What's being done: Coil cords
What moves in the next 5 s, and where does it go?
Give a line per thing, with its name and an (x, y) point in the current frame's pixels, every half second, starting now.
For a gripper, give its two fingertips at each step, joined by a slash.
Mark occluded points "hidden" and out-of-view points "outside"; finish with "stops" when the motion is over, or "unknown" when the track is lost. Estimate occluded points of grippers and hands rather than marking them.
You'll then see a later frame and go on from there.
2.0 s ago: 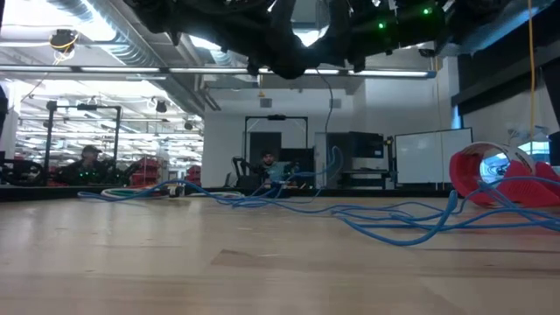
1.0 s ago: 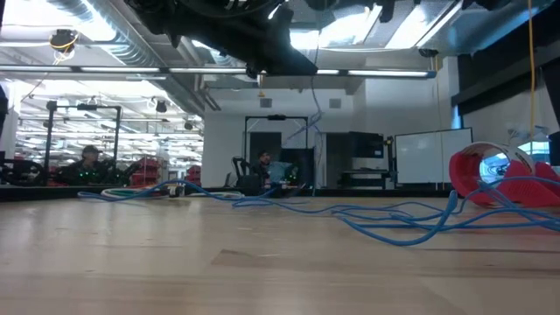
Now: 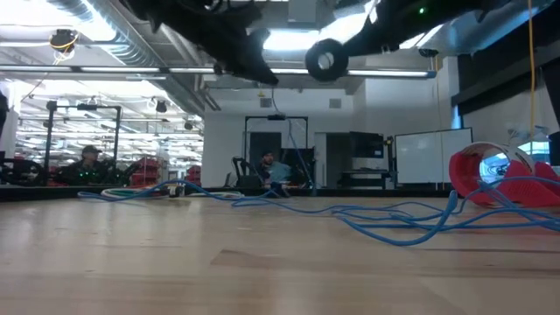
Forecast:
black spool: (326, 60) (311, 65) (299, 55) (296, 25) (299, 1) (297, 2) (298, 3) (298, 4) (298, 4) (301, 4) (310, 1)
thin blue cord: (290, 171) (296, 165) (301, 160) (306, 157) (296, 145) (292, 145) (292, 145) (292, 145) (292, 145) (291, 148) (279, 156)
robot's left gripper: (276, 81)/(276, 81) (298, 45)/(298, 45) (320, 56)/(320, 56) (318, 71)/(318, 71) (314, 85)/(314, 85) (304, 68)/(304, 68) (289, 69)/(292, 65) (283, 74)/(288, 74) (287, 71)/(293, 72) (292, 84)/(294, 84) (262, 127)/(263, 127)
robot's right gripper: (335, 57)/(335, 58) (323, 79)/(324, 79) (307, 45)/(308, 45) (307, 18)/(308, 19) outside outside (309, 0)/(310, 1) (309, 2)/(310, 3) (309, 3)/(309, 3) (309, 2)/(309, 2) outside

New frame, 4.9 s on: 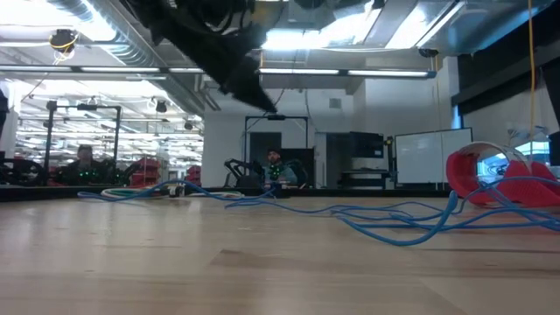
black spool: (310, 1) hidden hidden hidden hidden hidden hidden hidden (324, 2) (315, 3) (312, 2)
thin blue cord: (281, 154) (273, 163) (269, 169) (266, 170) (270, 168) (279, 166) (285, 168) (292, 170) (294, 171) stops
robot's left gripper: (274, 113)/(274, 113) (234, 185)/(234, 185) (220, 212)/(220, 213) (195, 198)/(195, 199) (200, 196)/(199, 200) (196, 159)/(192, 163) (249, 91)/(250, 89) (300, 52)/(303, 46) (327, 38)/(332, 30) (322, 46)/(328, 39) (318, 57)/(325, 52)

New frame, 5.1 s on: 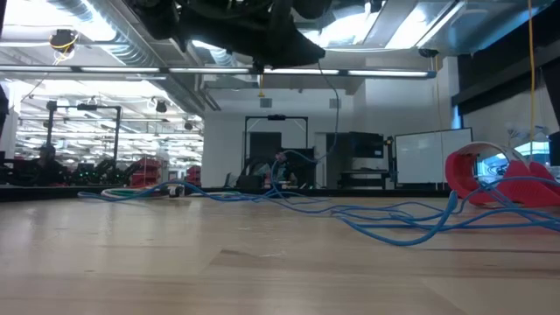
black spool: (312, 2) (311, 3) (309, 27) (302, 39) (295, 35) (296, 29) (299, 25) (302, 22) stops
thin blue cord: (295, 173) (288, 175) (280, 176) (277, 177) (282, 178) stops
robot's left gripper: (319, 58)/(324, 54) (306, 70)/(307, 70) (283, 31)/(283, 31) (288, 20)/(288, 20) (308, 16)/(308, 16) (296, 31)/(299, 29) (292, 40)/(297, 36) (293, 32)/(299, 28) (293, 34)/(299, 29) (295, 31)/(301, 25) (295, 31)/(301, 25)
robot's right gripper: outside outside (322, 12)/(322, 12) (313, 39)/(313, 39) (304, 32)/(305, 32) (312, 20)/(313, 20) (314, 17)/(314, 18) (314, 19)/(314, 20) stops

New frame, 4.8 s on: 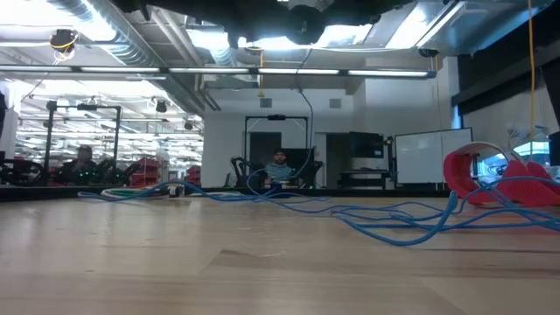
black spool: (304, 25) (304, 24) (304, 23) (304, 22) (304, 24) (303, 32) (303, 40) (300, 63) (288, 64) (285, 45) (283, 30)
robot's left gripper: (295, 32)/(301, 25) (296, 30)/(301, 24) (293, 47)/(298, 43) (289, 71)/(294, 69) (285, 75)/(292, 73) (296, 84)/(300, 82) (280, 76)/(281, 76) (285, 51)/(286, 51) (299, 35)/(299, 35) (306, 35)/(308, 33) (304, 40)/(308, 37)
robot's right gripper: (315, 23)/(315, 24) (315, 22)/(316, 22) (316, 22)/(316, 22) (314, 30)/(315, 30) (313, 22)/(314, 22) (313, 23)/(313, 23) (314, 40)/(314, 40) (313, 65)/(313, 65) (301, 64)/(301, 63) (298, 48)/(299, 48) (298, 35)/(299, 36)

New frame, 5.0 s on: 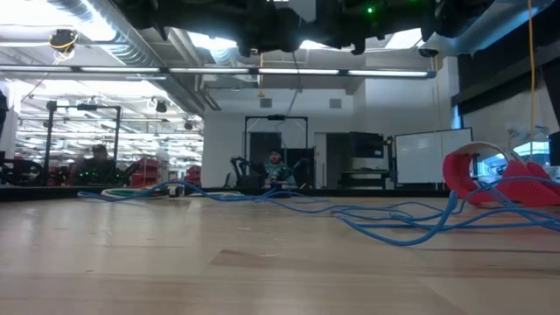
black spool: (283, 30) (291, 17) (292, 9) (293, 11) (298, 42) (302, 61) (304, 71) (304, 71) (305, 71) (306, 70) (310, 65)
thin blue cord: (279, 178) (283, 176) (278, 174) (276, 173) (270, 174) (268, 174) (282, 180) (286, 183) (286, 184) (286, 184) (277, 184)
robot's left gripper: (304, 40)/(308, 37) (302, 50)/(302, 50) (292, 65)/(292, 65) (289, 60)/(289, 60) (269, 53)/(269, 53) (269, 39)/(269, 39) (257, 58)/(259, 57) (274, 98)/(279, 95) (315, 139)/(323, 143) (323, 134)/(326, 135) (299, 122)/(299, 122)
robot's right gripper: (298, 35)/(299, 36) (303, 18)/(304, 19) (306, 6)/(306, 6) (304, 7)/(305, 8) (312, 44)/(313, 44) (319, 69)/(319, 69) (318, 73)/(318, 73) (318, 73)/(318, 72) (318, 73)/(318, 73) (318, 72)/(318, 72) (322, 62)/(323, 62)

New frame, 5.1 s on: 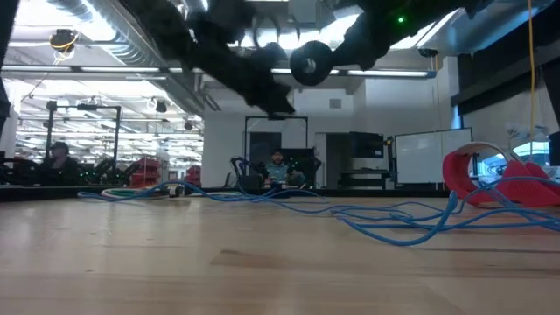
black spool: (311, 64) (314, 81) (303, 73) (296, 46) (302, 14) (306, 19) (316, 64) (319, 89) (318, 92) (318, 95) (320, 100)
thin blue cord: (275, 184) (270, 179) (281, 179) (292, 179) (296, 177) (290, 177) (287, 178) (283, 182) (282, 184) stops
robot's left gripper: (292, 109)/(292, 109) (285, 67)/(285, 67) (308, 46)/(308, 46) (319, 72)/(320, 71) (316, 79)/(316, 79) (297, 87)/(297, 87) (281, 61)/(281, 61) (283, 64)/(283, 64) (275, 125)/(279, 125) (288, 154)/(295, 150) (287, 134)/(287, 134)
robot's right gripper: (324, 64)/(325, 64) (327, 82)/(328, 82) (312, 82)/(312, 82) (303, 48)/(304, 48) (315, 15)/(316, 15) (318, 22)/(319, 22) (333, 63)/(333, 63) (329, 96)/(329, 96) (331, 92)/(331, 92) (331, 93)/(332, 92) (332, 97)/(332, 96)

